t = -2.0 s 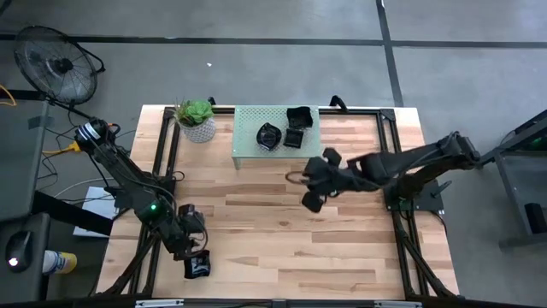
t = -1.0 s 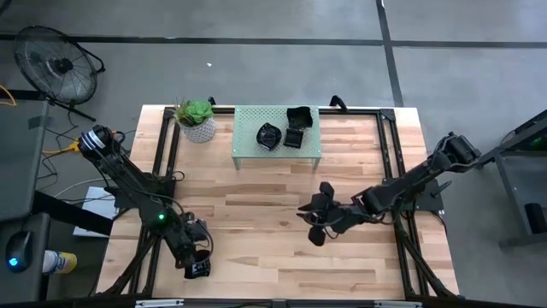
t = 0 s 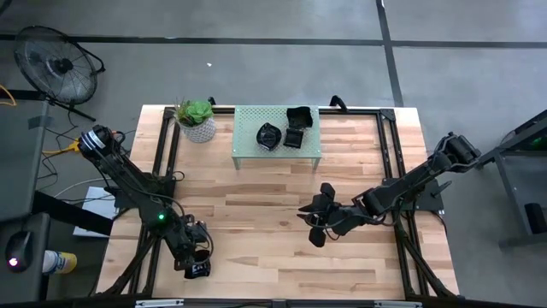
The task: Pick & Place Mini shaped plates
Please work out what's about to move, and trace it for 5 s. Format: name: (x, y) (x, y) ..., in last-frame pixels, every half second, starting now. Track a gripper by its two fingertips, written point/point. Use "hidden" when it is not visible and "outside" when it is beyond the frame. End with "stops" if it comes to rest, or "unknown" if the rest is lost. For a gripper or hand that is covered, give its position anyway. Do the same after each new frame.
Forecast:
small black square plate: (197, 264) (197, 264) (197, 264) (207, 258) (224, 249) (243, 212) (243, 192) (252, 180) (253, 172) (253, 169) (254, 167)
robot's left gripper: (196, 249)/(196, 253) (196, 251)/(196, 252) (196, 251)/(196, 251) (201, 253)/(201, 253) (219, 238)/(219, 238) (230, 207)/(230, 207) (229, 190)/(229, 190) (237, 180)/(237, 180) (239, 172)/(239, 172) stops
robot's right gripper: (297, 215)/(298, 211) (297, 215)/(298, 211) (297, 215)/(298, 211) (297, 216)/(298, 212) (297, 216)/(298, 211) (294, 210)/(296, 205) (286, 201)/(289, 197) (276, 197)/(279, 194) (269, 192)/(273, 187) (268, 184)/(273, 177) (264, 179)/(268, 172)

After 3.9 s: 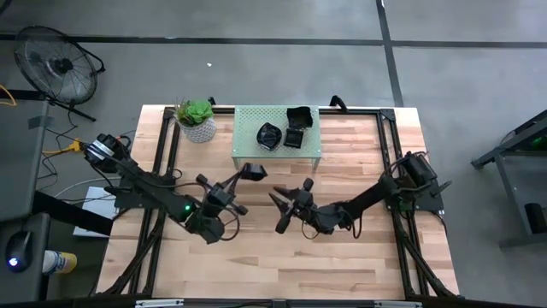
small black square plate: (253, 172) (253, 170) (254, 167) (254, 165) (254, 164) (254, 164) (254, 163) (254, 163) (253, 163) (252, 164) (257, 160)
robot's left gripper: (239, 173)/(239, 173) (239, 171)/(239, 171) (240, 170)/(240, 170) (240, 167)/(240, 167) (240, 167)/(240, 167) (240, 164)/(240, 164) (241, 166)/(241, 166) (245, 169)/(245, 169) (242, 166)/(248, 172) (239, 164)/(250, 174) (233, 167)/(244, 176)
robot's right gripper: (269, 193)/(273, 188) (268, 185)/(274, 179) (264, 179)/(268, 173) (264, 174)/(269, 168) (263, 172)/(268, 166) (261, 170)/(265, 164) (263, 167)/(263, 167) (262, 167)/(262, 167) (263, 166)/(263, 166) stops

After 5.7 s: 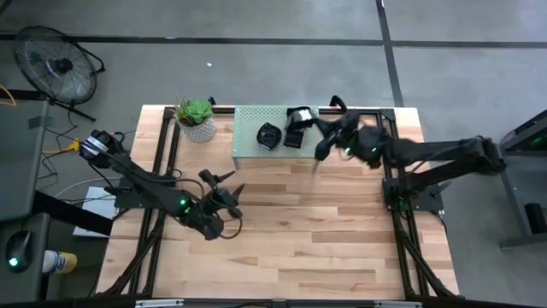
small black square plate: (299, 119) (312, 102) (298, 101) (301, 103) (301, 107) (297, 110) (299, 104) (299, 104) (301, 108) (298, 113) (297, 113)
robot's left gripper: (236, 171)/(245, 182) (215, 163)/(225, 174) (222, 192)/(228, 205) (246, 215)/(244, 231) (235, 185)/(233, 200) (218, 176)/(216, 191) stops
robot's right gripper: (311, 121)/(311, 121) (322, 100)/(322, 100) (308, 93)/(308, 93) (311, 96)/(311, 96) (312, 101)/(312, 101) (308, 104)/(308, 104) (309, 101)/(309, 101) (310, 104)/(310, 104) (312, 106)/(312, 106) (308, 110)/(308, 110) (308, 109)/(308, 109)

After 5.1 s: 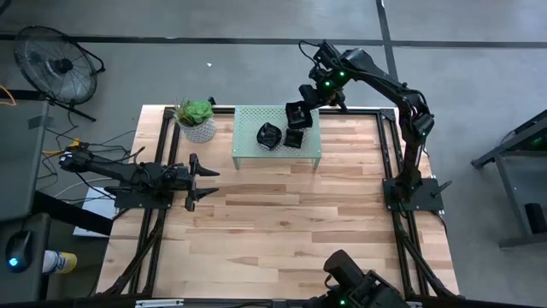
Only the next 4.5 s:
robot's right gripper: (307, 110)/(307, 110) (308, 111)/(309, 112) (308, 111)/(310, 111) (315, 103)/(317, 101) (311, 135)/(311, 135) (322, 159)/(322, 159) (330, 159)/(330, 159) (342, 155)/(342, 155) stops

